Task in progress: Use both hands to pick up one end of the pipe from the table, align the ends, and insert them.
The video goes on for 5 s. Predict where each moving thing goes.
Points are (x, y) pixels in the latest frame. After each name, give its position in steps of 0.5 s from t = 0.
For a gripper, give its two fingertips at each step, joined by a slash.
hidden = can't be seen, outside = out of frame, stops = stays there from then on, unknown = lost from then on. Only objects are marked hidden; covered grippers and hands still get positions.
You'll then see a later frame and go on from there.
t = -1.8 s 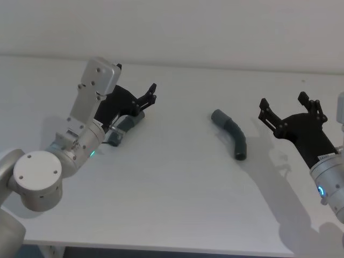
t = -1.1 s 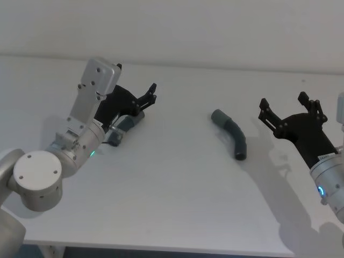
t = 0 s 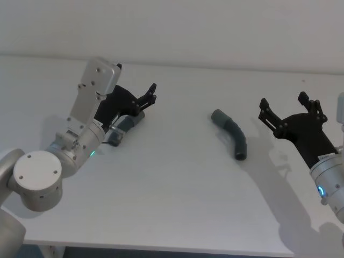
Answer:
robot's left gripper: (121, 66)/(154, 86) (118, 70)/(150, 91) (106, 79)/(137, 100) (104, 85)/(132, 106) (104, 94)/(131, 115) (108, 99)/(136, 119) (114, 100)/(141, 119) (116, 101)/(143, 119) (116, 105)/(143, 122) (115, 107)/(142, 124) (118, 108)/(138, 121)

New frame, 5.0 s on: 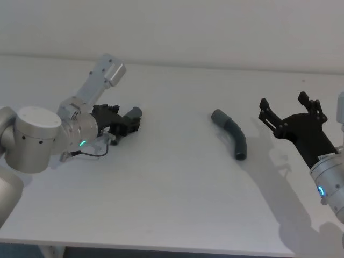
robot's right gripper: (263, 100)/(300, 93) (263, 100)/(300, 93) (256, 100)/(293, 91) (240, 103)/(275, 92) (231, 111)/(264, 101) (223, 122)/(254, 110) (220, 127)/(250, 114) (217, 129)/(245, 115) (215, 130)/(243, 117) (212, 132)/(240, 120) (212, 133)/(237, 122)

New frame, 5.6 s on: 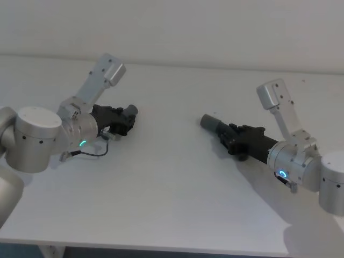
gray hose with white connector: (121, 119) (121, 116) (121, 105) (123, 91) (127, 87) (132, 89) (138, 92) (144, 96) (151, 99) stops
curved gray hose: (227, 134) (225, 131) (224, 118) (223, 109) (224, 113) (224, 117) (224, 119) (224, 121) (222, 121) (222, 121) (221, 118)
robot's left gripper: (122, 111)/(132, 118) (123, 111)/(132, 117) (122, 96)/(132, 103) (126, 80)/(135, 88) (131, 76)/(139, 86) (136, 79)/(141, 91) (142, 85)/(146, 98) (151, 87)/(154, 100) (158, 91)/(161, 104) (162, 93)/(165, 106) (160, 90)/(163, 104)
robot's right gripper: (219, 130)/(229, 126) (222, 130)/(227, 127) (221, 113)/(226, 111) (219, 103)/(224, 99) (219, 111)/(223, 107) (224, 111)/(227, 106) (222, 113)/(226, 108) (219, 119)/(222, 114) (218, 120)/(221, 114) (217, 118)/(220, 113) (217, 116)/(220, 111)

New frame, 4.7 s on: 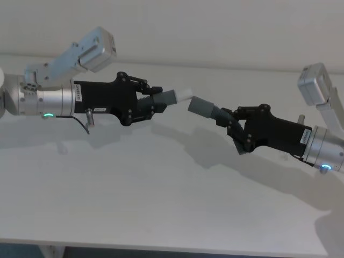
gray hose with white connector: (155, 101) (152, 97) (149, 97) (149, 98) (150, 99) (151, 101) (152, 103) (155, 106) (156, 110) (151, 122) (147, 124)
curved gray hose: (221, 120) (220, 117) (220, 116) (219, 115) (219, 113) (219, 110) (218, 110) (218, 112) (218, 114) (217, 117) (212, 122)
robot's left gripper: (162, 93)/(165, 106) (158, 89)/(161, 102) (155, 88)/(159, 101) (155, 89)/(159, 102) (155, 91)/(159, 104) (157, 94)/(160, 107) (158, 93)/(161, 106) (162, 94)/(165, 107) (165, 105)/(166, 118) (158, 115)/(159, 129) (154, 118)/(154, 131)
robot's right gripper: (217, 117)/(220, 112) (216, 115)/(219, 110) (215, 113)/(218, 108) (214, 113)/(217, 108) (215, 112)/(218, 107) (214, 107)/(217, 102) (212, 109)/(215, 104) (211, 111)/(214, 106) (212, 111)/(214, 106) (214, 112)/(216, 106) (211, 118)/(213, 111)

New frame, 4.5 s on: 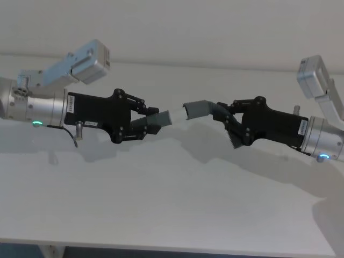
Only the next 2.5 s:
gray hose with white connector: (151, 122) (147, 124) (144, 125) stops
curved gray hose: (217, 117) (212, 122) (209, 127) (206, 129) stops
robot's left gripper: (158, 115)/(159, 129) (154, 118)/(154, 131) stops
robot's right gripper: (214, 112)/(216, 106) (211, 118)/(213, 111) (205, 127)/(206, 120) (202, 131)/(203, 124) stops

